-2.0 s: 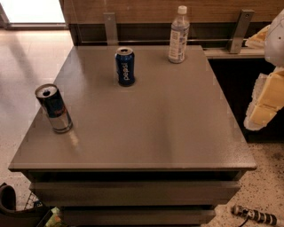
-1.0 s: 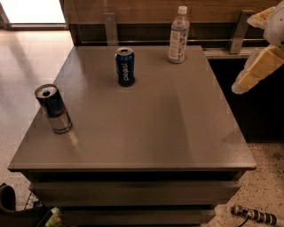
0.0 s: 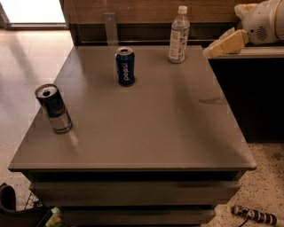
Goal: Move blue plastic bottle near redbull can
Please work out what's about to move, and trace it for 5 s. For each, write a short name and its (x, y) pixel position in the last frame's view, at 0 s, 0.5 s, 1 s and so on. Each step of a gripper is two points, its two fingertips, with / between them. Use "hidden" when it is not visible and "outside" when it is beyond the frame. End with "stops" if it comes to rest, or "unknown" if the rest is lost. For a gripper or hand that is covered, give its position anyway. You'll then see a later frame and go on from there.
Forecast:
robot gripper: (205, 54)/(236, 8) (191, 48)/(227, 16) (184, 45)/(222, 20) (181, 45)/(218, 21) (177, 46)/(213, 25) (171, 45)/(203, 28) (162, 41)/(186, 28) (167, 37)/(181, 29) (166, 37)/(180, 29) (167, 37)/(181, 28) (170, 35)/(185, 26)

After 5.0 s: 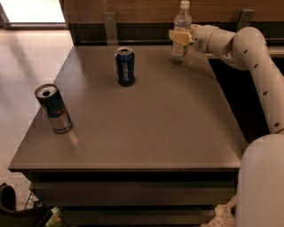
clear plastic bottle with white cap: (182, 32) (189, 27) (198, 28) (197, 33) (181, 42) (165, 50) (152, 55) (143, 61) (134, 70) (117, 80) (102, 92)
robot gripper: (170, 35)/(185, 26) (177, 30)/(192, 21) (185, 29)/(202, 21) (182, 35)/(202, 26) (165, 45)/(186, 33) (149, 55)/(170, 42) (136, 60)/(156, 46) (127, 68)/(146, 51) (118, 77)/(137, 59) (100, 86)/(119, 68) (85, 98)/(105, 78)

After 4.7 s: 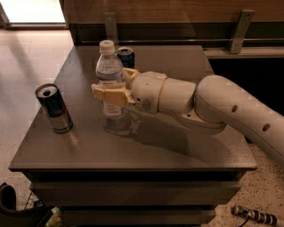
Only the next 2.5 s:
clear plastic bottle with white cap: (111, 83) (98, 96) (89, 105) (86, 109) (84, 111) (82, 111)
robot gripper: (94, 90)/(114, 70) (80, 103)/(100, 82) (70, 112)/(91, 90) (67, 115)/(88, 93) (63, 120)/(87, 92) (59, 124)/(87, 89)

